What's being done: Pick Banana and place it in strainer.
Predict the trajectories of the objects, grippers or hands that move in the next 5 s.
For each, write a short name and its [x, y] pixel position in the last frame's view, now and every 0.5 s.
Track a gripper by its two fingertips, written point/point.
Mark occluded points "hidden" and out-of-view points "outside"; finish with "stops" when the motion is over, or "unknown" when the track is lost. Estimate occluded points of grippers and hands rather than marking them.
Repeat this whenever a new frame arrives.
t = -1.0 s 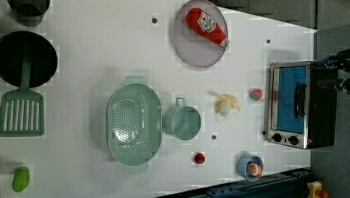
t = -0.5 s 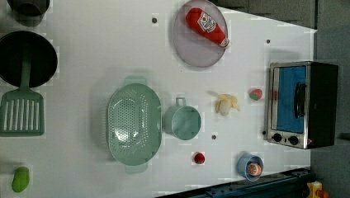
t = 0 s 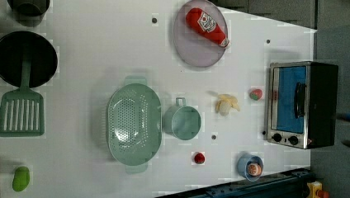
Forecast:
peeled plush banana: [227, 104] [227, 104] [227, 104] [226, 106] [225, 106] [244, 102] [281, 95] [308, 91] [258, 107] [208, 123] [141, 139]
black robot gripper: [336, 116]/[342, 142] [247, 113]/[261, 132] [235, 103]/[247, 121] [222, 105]/[235, 123] [215, 107]/[225, 119] [233, 104]/[241, 112] [270, 98]/[279, 107] [296, 95]/[306, 105] [245, 112]/[255, 124] [194, 130]/[205, 144] [129, 143]/[137, 157]

